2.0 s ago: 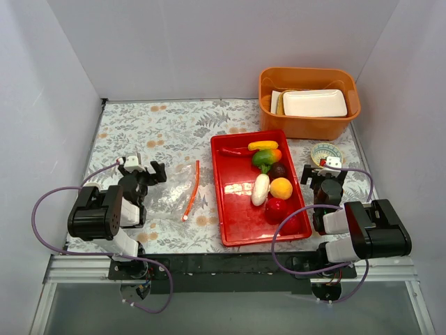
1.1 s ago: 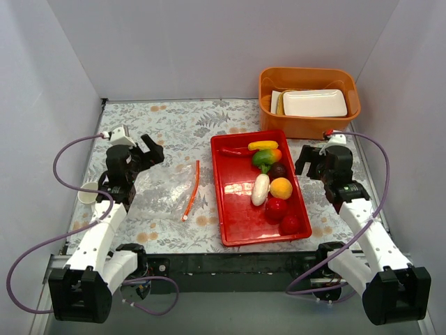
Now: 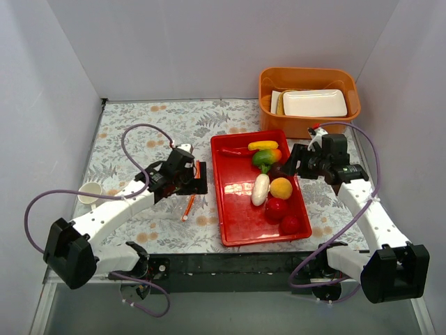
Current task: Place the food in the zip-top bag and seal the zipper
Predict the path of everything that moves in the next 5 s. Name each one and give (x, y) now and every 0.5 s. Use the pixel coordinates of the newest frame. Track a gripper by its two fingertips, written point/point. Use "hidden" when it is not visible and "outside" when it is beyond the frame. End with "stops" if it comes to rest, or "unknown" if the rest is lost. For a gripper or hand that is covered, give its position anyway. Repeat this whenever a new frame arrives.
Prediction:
clear zip-top bag with orange zipper: (167, 191) (167, 191) (167, 191) (171, 187) (174, 184) (174, 183) (175, 184) (174, 186) (171, 187) stops
robot's left gripper: (181, 189)/(206, 188) (176, 192)/(199, 193) (187, 188)/(191, 188) (190, 181)/(191, 181) (189, 170)/(190, 170) (189, 173)/(190, 173) (183, 176)/(184, 175) (170, 175)/(171, 174) (179, 177)/(180, 176) (183, 181)/(184, 181) (184, 181)/(185, 181)
robot's right gripper: (281, 169)/(294, 171) (279, 168)/(291, 169) (280, 169)/(286, 170) (266, 172)/(270, 172) (217, 179)/(223, 178) (197, 176)/(203, 176) (203, 181)/(203, 181) (205, 184)/(210, 184) (234, 178)/(251, 176) (253, 190)/(271, 188) (252, 191)/(266, 190)

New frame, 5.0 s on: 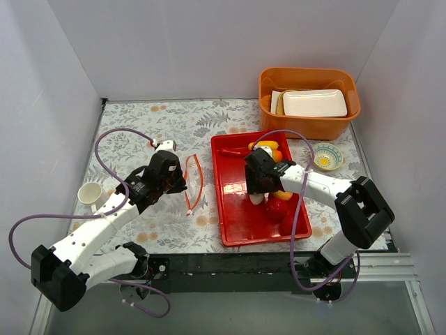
white radish with green leaves: (257, 185) (233, 179) (207, 178) (196, 182) (192, 183) (173, 193) (160, 200) stops
shiny red apple: (277, 208) (277, 208) (277, 208) (277, 208) (277, 208) (277, 208) (277, 206) (277, 202) hidden (264, 194) (233, 179)
robot's left gripper: (184, 181)/(185, 181) (183, 181)/(184, 181) (185, 181)/(186, 181) (185, 178)/(186, 178) (188, 177)/(189, 177) (181, 175)/(183, 175) (174, 173)/(175, 173) (180, 176)/(181, 175) (180, 176)/(181, 175) stops
robot's right gripper: (251, 191)/(265, 189) (233, 185)/(245, 183) (203, 184)/(212, 182) (196, 192)/(205, 192) (189, 183)/(199, 183) (194, 177)/(211, 172) (251, 190)/(274, 191) (267, 203)/(291, 205) (266, 207)/(284, 208) (253, 200)/(270, 200) (224, 178)/(239, 175)

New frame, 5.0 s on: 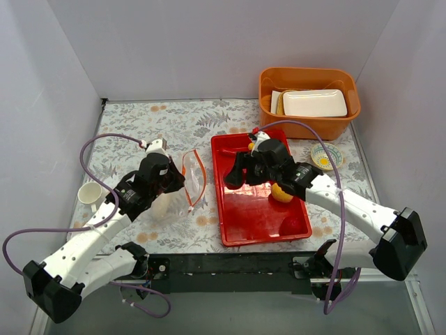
clear zip-top bag with orange zipper: (176, 188) (176, 188) (178, 188) (178, 190) (177, 190) (174, 186) (162, 173) (169, 185) (173, 192) stops
white radish with green leaves: (163, 200) (164, 200) (166, 200) (165, 200) (161, 200) (159, 198) (151, 189) (150, 198) (152, 204) stops
shiny red apple: (234, 179) (206, 179) (196, 180) (189, 190) (174, 191) (172, 189) (163, 176) (165, 192) (169, 201) (171, 202) (173, 202)
robot's left gripper: (183, 177)/(184, 177) (184, 178)/(185, 177) (184, 177)/(185, 177) (181, 176)/(182, 176) (178, 175)/(179, 175) (176, 175)/(177, 175) (150, 157)/(152, 156) (169, 181)/(170, 181) (180, 177)/(181, 177) stops
robot's right gripper: (227, 179)/(242, 177) (200, 180)/(212, 177) (191, 182)/(203, 177) (192, 177)/(210, 170) (201, 180)/(219, 175) (202, 184)/(202, 184) (178, 165)/(178, 165) (199, 190)/(208, 187) (233, 175)/(256, 171) (261, 184)/(284, 184) (262, 186)/(284, 186)

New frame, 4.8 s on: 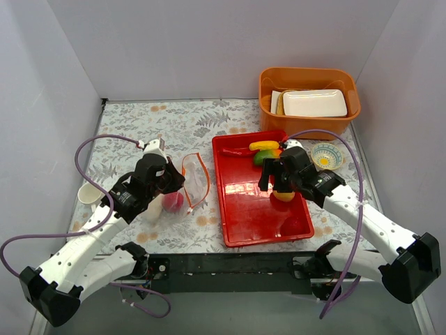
yellow-orange peach: (284, 191) (284, 191) (281, 191) (278, 190) (272, 186) (270, 186) (270, 185) (268, 182) (265, 179) (262, 178) (241, 169)
robot's right gripper: (260, 184)/(282, 184) (264, 186)/(287, 186) (266, 189)/(288, 189) (268, 193)/(291, 192) (260, 194)/(281, 193) (259, 197)/(280, 194) (261, 197)/(276, 195) (258, 188)/(280, 186) (254, 183)/(275, 180) (253, 182)/(271, 179) (240, 173)/(258, 171)

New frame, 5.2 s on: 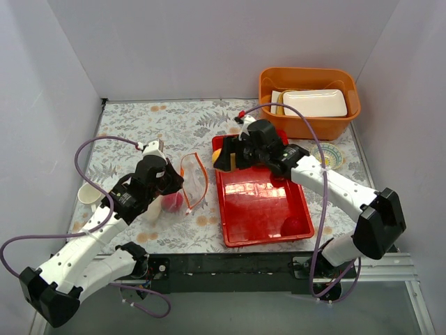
clear zip-top bag with orange zipper: (176, 192) (176, 193) (177, 193) (186, 182) (195, 185) stops
white radish with green leaves: (155, 204) (155, 204) (154, 204) (170, 199) (180, 200) stops
shiny red apple: (172, 202) (172, 202) (171, 203) (185, 197) (197, 202) stops
yellow-orange peach: (223, 161) (202, 176) (188, 187) (189, 176) (193, 182) stops
dark purple round fruit: (279, 171) hidden hidden (279, 171) (279, 171) (279, 170) (276, 171) (273, 173) (266, 170) (250, 163) (220, 166)
robot's left gripper: (181, 179)/(182, 178) (181, 178)/(182, 178) (181, 178)/(182, 177) (171, 168)/(172, 167) (181, 176)/(182, 176) (184, 177)/(185, 177) (183, 176)/(184, 176) (183, 176)/(184, 176) (183, 177)/(184, 176) (187, 177)/(188, 177) (189, 177)/(190, 177)
robot's right gripper: (215, 165)/(231, 162) (189, 186)/(204, 180) (193, 176)/(212, 168) (238, 173)/(260, 171) (262, 171)/(284, 169) (267, 169)/(288, 167) (268, 170)/(283, 168) (267, 174)/(280, 172) (262, 166)/(276, 165) (243, 159)/(255, 158) (215, 165)/(226, 161)

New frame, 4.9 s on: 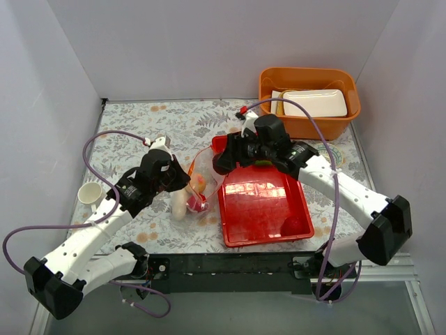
white radish with green leaves: (180, 200) (179, 200) (170, 201) stops
shiny red apple: (197, 203) (196, 203) (186, 203) stops
yellow-orange peach: (196, 184) (195, 184) (185, 184) stops
dark purple round fruit: (222, 164) (206, 179) (197, 189) stops
matte red fruit: (293, 225) (293, 225) (293, 225) (293, 225) (293, 225) (290, 226) (279, 224) (261, 203) stops
robot's right gripper: (217, 163)/(228, 159) (200, 162)/(218, 155) (243, 158)/(266, 155) (274, 206)/(299, 207) (278, 217)/(303, 218) (280, 225)/(300, 224) (271, 223)/(287, 221) (252, 199)/(266, 196) (247, 194)/(265, 190) (247, 194)/(268, 190) (251, 204)/(270, 200)

